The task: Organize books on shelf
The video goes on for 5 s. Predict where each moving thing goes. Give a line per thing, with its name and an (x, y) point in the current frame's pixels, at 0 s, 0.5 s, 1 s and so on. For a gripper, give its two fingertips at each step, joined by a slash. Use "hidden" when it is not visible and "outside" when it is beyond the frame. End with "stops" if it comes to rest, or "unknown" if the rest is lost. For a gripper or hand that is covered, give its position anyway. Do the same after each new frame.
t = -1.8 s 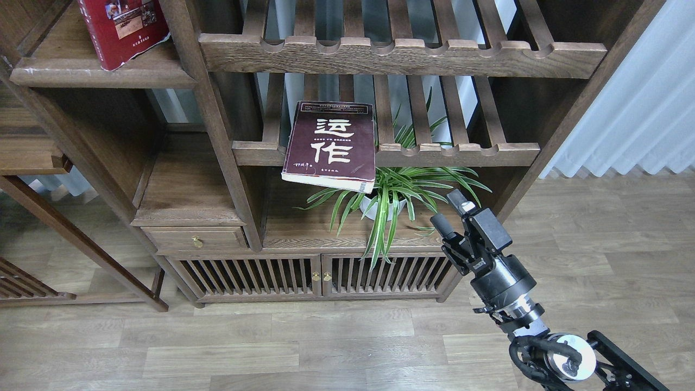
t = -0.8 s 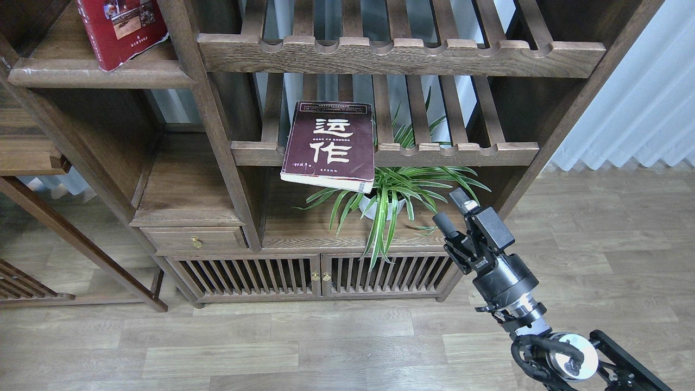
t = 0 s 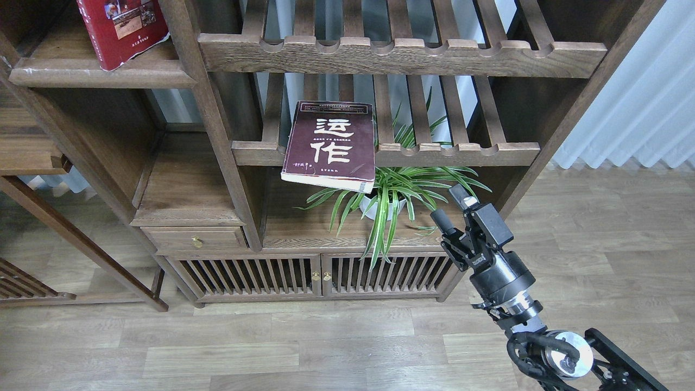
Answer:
white book: hidden hidden (86, 27) (100, 33) stops
robot's left gripper: outside outside outside outside outside outside/(16, 36) (43, 23)/(54, 89) (109, 62)/(116, 122) (134, 126)/(154, 178) (142, 178)/(163, 225) (137, 221)/(158, 265)
robot's right gripper: (458, 189)/(416, 212) (465, 185)/(422, 207) (467, 183)/(424, 204) (467, 183)/(424, 204) (464, 180)/(421, 200) (455, 182)/(412, 201) (445, 189)/(403, 210) (428, 211)/(387, 238) (399, 225)/(359, 253) (387, 222)/(351, 251) (379, 195)/(346, 226)

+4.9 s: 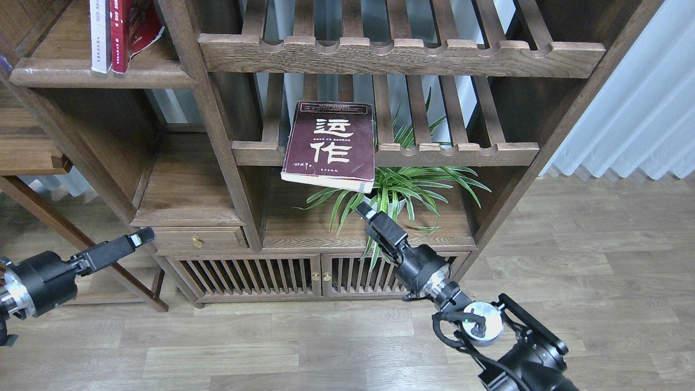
maroon book with large white characters: (329, 146) (329, 146) (329, 145) (323, 140) (280, 138) (270, 218) (268, 232) (274, 229) (263, 228) (153, 218) (104, 174)
robot's left gripper: (139, 217)/(160, 261) (119, 217)/(143, 260) (107, 205)/(133, 249) (76, 166)/(111, 213) (107, 172)/(151, 208) (179, 186)/(220, 215) (243, 223)/(264, 240) (269, 232)/(272, 234) (234, 226)/(237, 228) (140, 218)/(143, 221) (89, 173)/(92, 176)
robot's right gripper: (380, 201)/(346, 232) (370, 169)/(340, 200) (364, 163)/(342, 186) (340, 176)/(339, 177) (292, 176)/(291, 177) (294, 247)/(294, 247) (291, 263)/(290, 263) (288, 274)/(287, 275) (314, 241)/(283, 286) (320, 242)/(288, 286) (321, 243)/(290, 286)

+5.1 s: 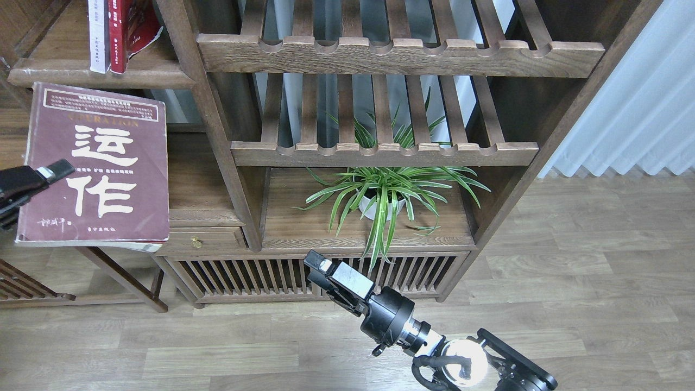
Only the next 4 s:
maroon book with large white characters: (96, 167) (62, 106) (29, 63) (7, 25) hidden hidden hidden hidden (57, 18)
robot's left gripper: (82, 165)/(85, 168) (36, 102)/(41, 107) outside outside outside outside outside outside outside
robot's right gripper: (322, 244)/(291, 287) (321, 254)/(290, 298) (323, 255)/(292, 299) (322, 256)/(291, 300) (321, 254)/(290, 298) (322, 255)/(292, 299) (327, 254)/(297, 297) (327, 257)/(297, 301) (335, 250)/(304, 292)

